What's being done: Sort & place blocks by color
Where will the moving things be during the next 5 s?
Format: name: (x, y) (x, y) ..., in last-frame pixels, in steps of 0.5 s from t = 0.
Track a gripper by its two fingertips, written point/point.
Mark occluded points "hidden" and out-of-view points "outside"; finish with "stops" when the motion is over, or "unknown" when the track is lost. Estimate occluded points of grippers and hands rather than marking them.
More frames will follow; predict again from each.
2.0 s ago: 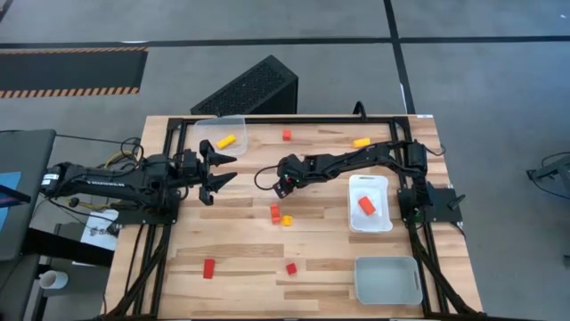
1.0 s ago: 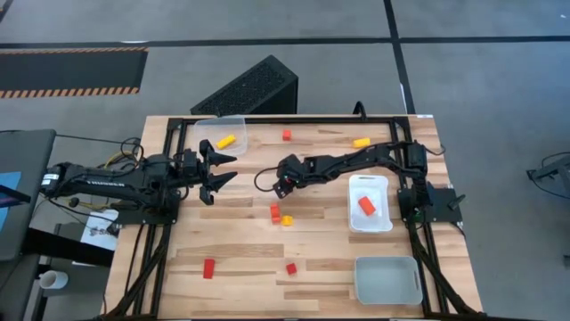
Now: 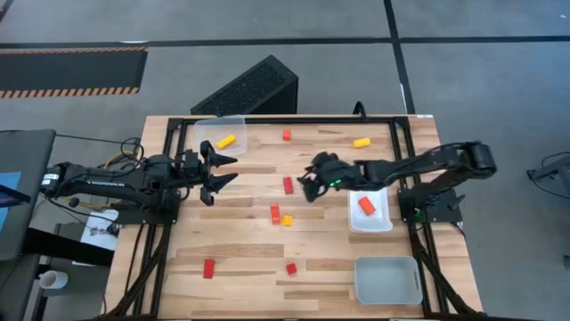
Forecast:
red rectangular block: (288, 185) (288, 185) hidden hidden hidden hidden hidden hidden hidden (374, 273) (374, 273)
robot's right gripper: (297, 179)/(306, 169) (286, 182)/(295, 173) (284, 191)/(294, 182) (286, 190)/(297, 182) (293, 189)/(296, 185) (310, 201)/(314, 195) (362, 259)/(362, 251) (375, 280)/(375, 272) (377, 278)/(376, 268) (377, 278)/(378, 265) (341, 212)/(342, 201)

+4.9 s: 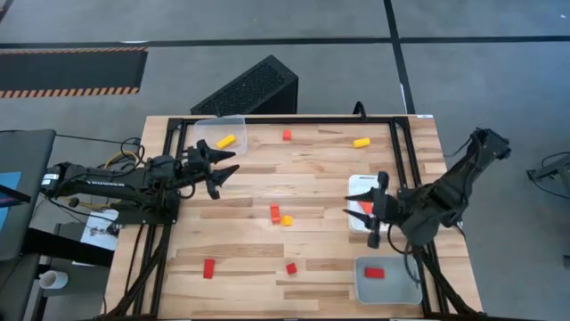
orange arch block: (275, 213) (275, 213) (275, 213) (275, 213) (275, 213) (275, 212) (281, 209) (297, 175) (300, 183) (303, 186) (306, 184)
robot's left gripper: (236, 153)/(239, 164) (249, 157)/(253, 168) (260, 141)/(265, 150) (271, 181)/(272, 192) (272, 190)/(275, 205) (273, 194)/(275, 206) (281, 201)/(281, 202) (293, 168)/(293, 168) (297, 174)/(297, 175) (297, 182)/(297, 183) (296, 180)/(296, 182)
robot's right gripper: (345, 211)/(347, 199) (328, 212)/(326, 205) (333, 167)/(334, 162) (329, 164)/(331, 159) (328, 163)/(331, 158) (328, 166)/(330, 161) (328, 166)/(330, 161) (326, 170)/(328, 165) (310, 188)/(309, 174) (301, 187)/(299, 178) (298, 183)/(298, 181)

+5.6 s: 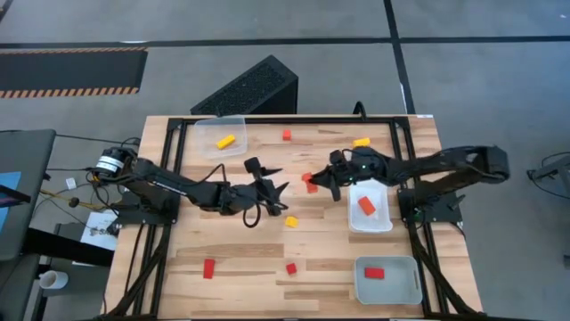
orange arch block: (309, 183) (348, 189) (366, 191) stops
robot's left gripper: (283, 169)/(288, 181) (289, 185)/(292, 199) (287, 190)/(288, 204) (279, 183)/(281, 195) (279, 183)/(282, 195) (279, 183)/(282, 195) (274, 184)/(275, 196) (273, 182)/(274, 191) (274, 178)/(277, 187) (264, 191)/(265, 199) (215, 205)/(219, 211)
robot's right gripper: (309, 181)/(309, 180) (351, 188)/(352, 187) (368, 194)/(369, 193) (367, 191)/(371, 187) (351, 186)/(355, 177) (346, 183)/(349, 174) (346, 179)/(348, 170) (338, 180)/(340, 171) (327, 183)/(329, 175) stops

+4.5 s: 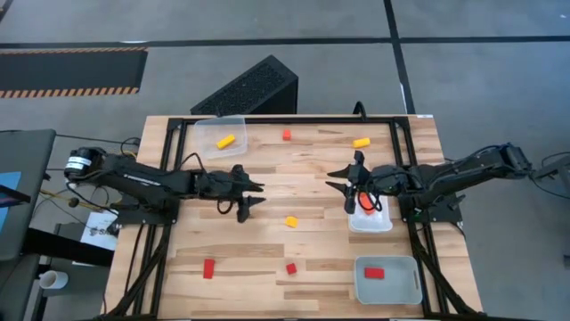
red rectangular block: (208, 268) (208, 268) (208, 268) (208, 268) (208, 268) (208, 268) hidden (234, 249) (285, 209) (299, 192) (301, 194)
robot's left gripper: (264, 191)/(265, 199) (215, 205)/(219, 211) (197, 218)/(202, 224) (193, 214)/(202, 222) (198, 226)/(212, 236) (202, 255)/(216, 263) (201, 264)/(213, 270) (227, 247)/(230, 251) (290, 206)/(291, 212) (301, 187)/(302, 194) (305, 197)/(306, 203)
robot's right gripper: (326, 182)/(328, 174) (326, 182)/(328, 175) (326, 179)/(328, 171) (326, 176)/(328, 169) (326, 178)/(328, 171) (326, 178)/(328, 171) (325, 178)/(327, 171) (324, 181)/(326, 175) (328, 208)/(327, 200) (318, 201)/(319, 193) (308, 212)/(307, 194)

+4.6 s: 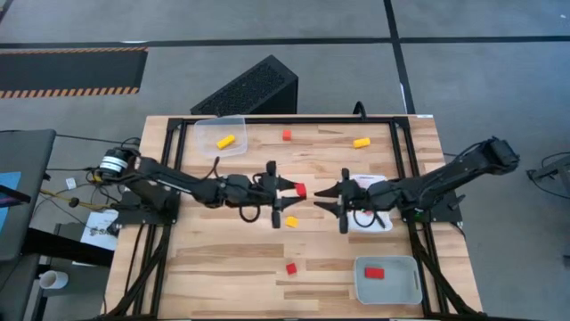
red rectangular block: (300, 190) (301, 195) (302, 200) (302, 199) (305, 198) (324, 213) (360, 253) (367, 279) (365, 289) stops
robot's left gripper: (304, 189)/(305, 196) (305, 197)/(306, 204) (306, 199)/(306, 206) (306, 200)/(306, 207) (304, 195)/(305, 204) (288, 178)/(292, 195) (287, 181)/(291, 198) (286, 179)/(291, 196) (285, 175)/(290, 191) (279, 170)/(287, 185) (287, 195)/(290, 211)
robot's right gripper: (314, 203)/(315, 195) (308, 213)/(306, 195) (303, 213)/(300, 196) (302, 211)/(299, 197) (302, 208)/(300, 202) (328, 217)/(327, 210) (373, 263)/(372, 257) (375, 282)/(374, 269) (372, 273)/(367, 258) (340, 190)/(346, 175) (331, 181)/(337, 169)

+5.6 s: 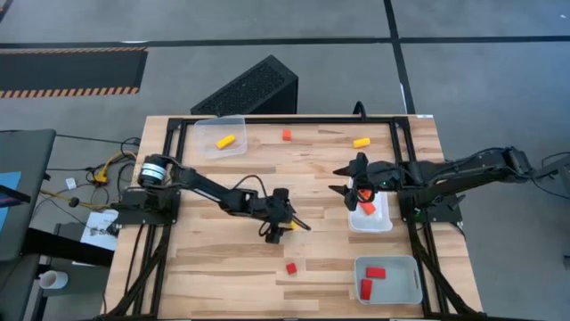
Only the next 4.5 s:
small yellow block: (290, 224) hidden (283, 214) hidden hidden hidden hidden (209, 133) hidden (209, 133)
robot's left gripper: (296, 213)/(293, 228) (296, 220)/(294, 227) (287, 197)/(286, 203) (249, 138)/(252, 143) (225, 127)/(230, 130) (224, 125)/(238, 133) (252, 136)/(260, 145) (275, 136)/(283, 143) (286, 129)/(296, 136) (283, 124)/(292, 132)

